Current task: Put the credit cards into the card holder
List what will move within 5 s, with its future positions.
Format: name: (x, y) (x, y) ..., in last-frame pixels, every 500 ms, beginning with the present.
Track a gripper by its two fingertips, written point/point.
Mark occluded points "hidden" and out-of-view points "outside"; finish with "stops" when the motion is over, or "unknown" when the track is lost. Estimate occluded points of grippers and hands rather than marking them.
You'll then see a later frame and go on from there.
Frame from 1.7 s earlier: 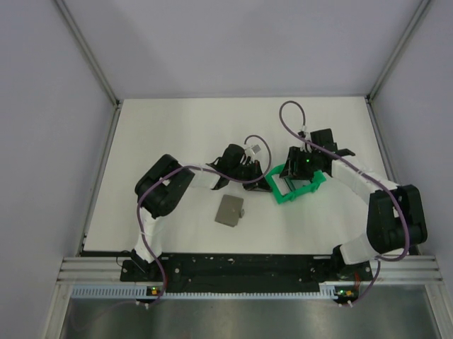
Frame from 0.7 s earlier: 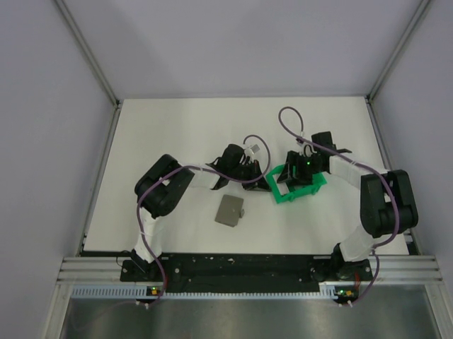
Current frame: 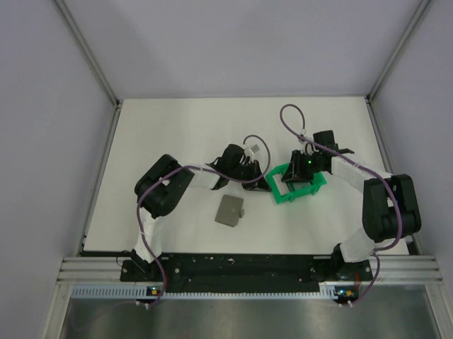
robot's right gripper: (282, 180)/(285, 181) (283, 180)/(284, 180) (286, 180)/(286, 180) (290, 179)/(290, 179) (296, 179)/(296, 179) (303, 180)/(303, 180) (304, 180)/(305, 180) stops

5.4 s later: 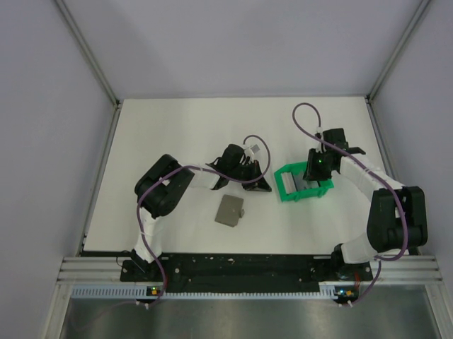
silver credit card: (302, 181) (302, 181) (304, 180) (306, 173) (288, 172) (272, 195) (270, 203) (267, 200) (253, 199) (238, 202) (243, 209)
robot's left gripper: (271, 189)/(271, 189) (271, 189)/(271, 189) (271, 189)/(271, 189) (271, 187)/(271, 187) (256, 177)/(267, 176) (195, 179)/(216, 171) (186, 192)/(207, 184) (190, 193)/(211, 186) (198, 200)/(218, 195) (197, 203)/(215, 198) (211, 204)/(211, 204)
robot's right gripper: (304, 178)/(309, 179) (301, 178)/(307, 179) (302, 182)/(303, 182) (306, 172)/(306, 172) (296, 166)/(296, 166) (269, 187)/(269, 187) (267, 199)/(269, 198) (267, 198)/(267, 198) (253, 194)/(253, 194) (236, 199)/(236, 199) (240, 206)/(240, 206)

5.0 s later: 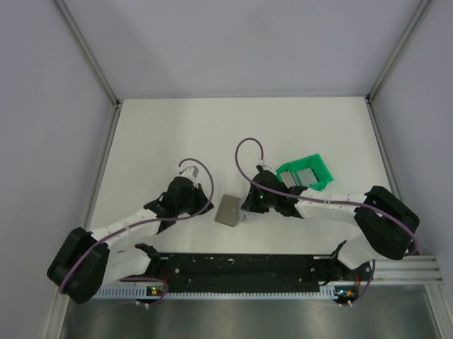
silver credit card: (243, 210) (245, 213) (244, 213) (242, 210) (238, 207) (230, 209) (222, 212) stops
robot's left gripper: (212, 205)/(212, 205) (216, 207)/(216, 207) (220, 211)/(220, 211) (224, 213)/(224, 213) (222, 211)/(222, 211) (213, 209)/(213, 209) (208, 211)/(208, 211) (206, 210)/(208, 210) (203, 198)/(218, 194) (204, 199)/(220, 194) (210, 198)/(217, 196)
robot's right gripper: (242, 207)/(242, 207) (249, 211)/(249, 211) (244, 210)/(244, 210) (243, 207)/(243, 207) (234, 204)/(234, 204) (225, 208)/(225, 208) (216, 211)/(216, 211) (219, 214)/(219, 214) stops

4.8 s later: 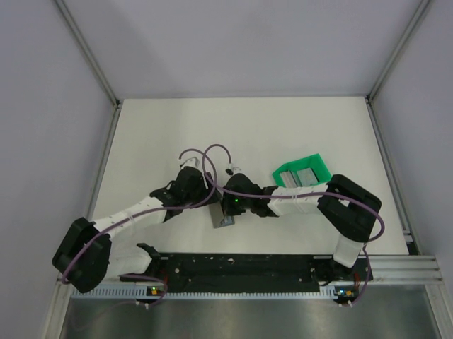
grey card holder with blue sleeves: (222, 211) (221, 212) (219, 213) (219, 218) (221, 221) (227, 214) stops
silver credit card: (224, 212) (224, 212) (224, 212) (233, 211) (242, 209) (248, 204) (246, 204) (241, 206) (237, 205) (232, 204) (228, 205)
robot's left gripper: (206, 200)/(220, 196) (210, 197)/(212, 196) (205, 202)/(205, 202) (196, 212)/(196, 212) (199, 216)/(199, 216) (206, 208)/(206, 208) (208, 206)/(208, 206) (210, 205)/(210, 205) stops
robot's right gripper: (219, 212)/(219, 212) (220, 210)/(220, 210) (221, 209)/(221, 209) (233, 209)/(233, 209) (242, 208)/(242, 208) (247, 201)/(247, 201) (247, 202)/(247, 202) (235, 204)/(235, 204) (231, 205)/(231, 205) (233, 201)/(233, 201) (221, 203)/(221, 203)

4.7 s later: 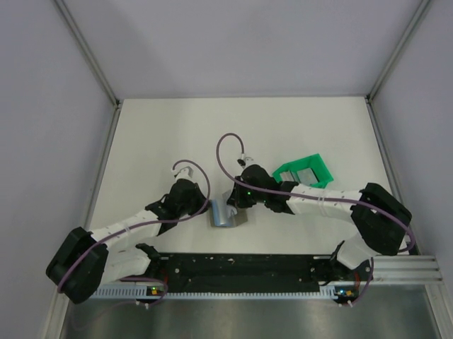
silver credit card: (230, 203) (226, 206) (224, 210) (227, 211) (228, 211) (228, 211) (227, 212) (229, 213) (228, 214) (235, 215) (234, 215)
robot's left gripper: (211, 204)/(211, 204) (211, 203)/(211, 203) (211, 203)/(211, 203) (211, 202)/(211, 202) (214, 201)/(214, 201) (215, 201)/(215, 201) (215, 201)/(215, 201) (215, 201)/(215, 201) (206, 209)/(207, 209) stops
robot's right gripper: (228, 202)/(228, 202) (219, 203)/(219, 203) (218, 205)/(218, 205) (230, 206)/(230, 206) (237, 202)/(237, 202) (229, 204)/(229, 204) (223, 207)/(223, 207) (223, 204)/(223, 204) (222, 207)/(222, 207) (236, 209)/(236, 209) (229, 212)/(229, 212)

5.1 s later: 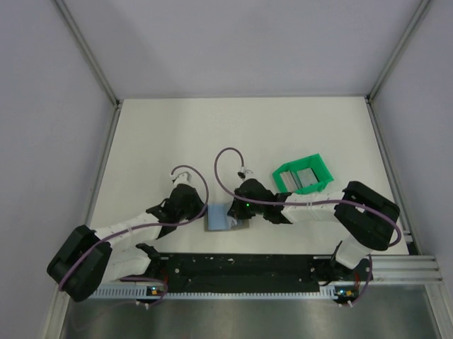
robot's left gripper: (206, 209)/(207, 208) (195, 211)/(203, 208) (201, 213)/(211, 210) (207, 213)/(208, 213) (207, 214)/(208, 214) (207, 213)/(209, 212) (207, 213)/(209, 212) (206, 212)/(209, 211) stops

